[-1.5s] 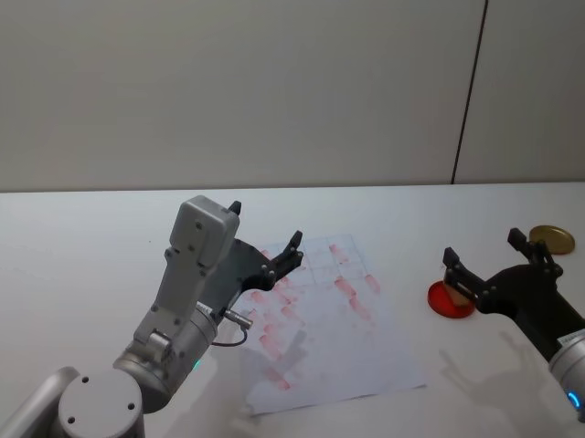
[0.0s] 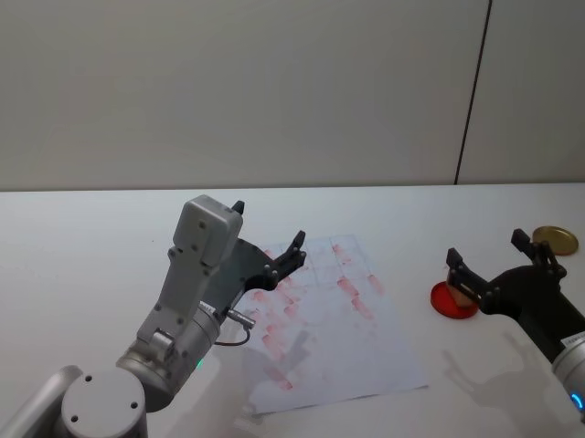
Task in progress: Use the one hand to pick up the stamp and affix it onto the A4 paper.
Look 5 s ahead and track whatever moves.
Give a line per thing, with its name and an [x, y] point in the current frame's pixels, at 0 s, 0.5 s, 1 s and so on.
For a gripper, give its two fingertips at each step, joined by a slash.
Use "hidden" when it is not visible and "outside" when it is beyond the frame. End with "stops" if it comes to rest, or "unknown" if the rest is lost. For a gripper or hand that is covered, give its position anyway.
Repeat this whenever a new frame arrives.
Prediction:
wooden stamp: [460, 287] [460, 287] [460, 287] [460, 287] [460, 287] [462, 288] [456, 277] [445, 255] [433, 234] [387, 260] [361, 302]
round red ink pad: [454, 299] [454, 299] [454, 299] [454, 299] [454, 299] [458, 299] [461, 298] [464, 298] stops
robot's right gripper: [449, 257]/[509, 238] [452, 257]/[512, 238] [455, 263]/[512, 248] [441, 273]/[494, 260] [437, 281]/[467, 274] [450, 283]/[462, 281] [461, 288]/[473, 285] [457, 265]/[470, 263] [426, 224]/[439, 221] [371, 253]/[382, 248] [346, 303]/[356, 297]

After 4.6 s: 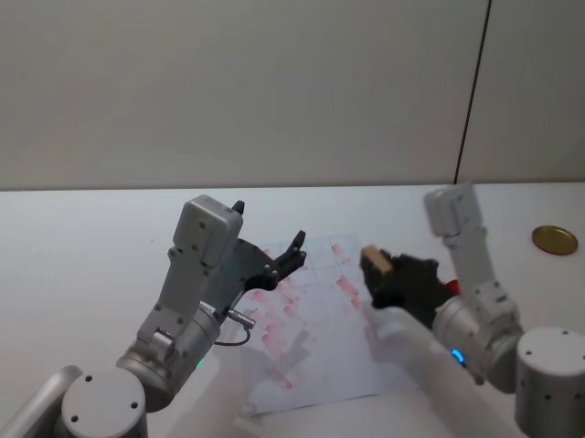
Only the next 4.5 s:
wooden stamp: [377, 267] [357, 311] [357, 322] [358, 324] [365, 302] [395, 235] [439, 239] [479, 261] [480, 283] [475, 288]
robot's right gripper: [363, 264]/[374, 259] [345, 310]/[356, 304] [346, 326]/[357, 320] [349, 335]/[359, 329] [353, 311]/[363, 305] [379, 230]/[391, 226] [437, 225]/[450, 222] [468, 264]/[481, 261] [466, 284]/[478, 281] [445, 281]/[479, 273]

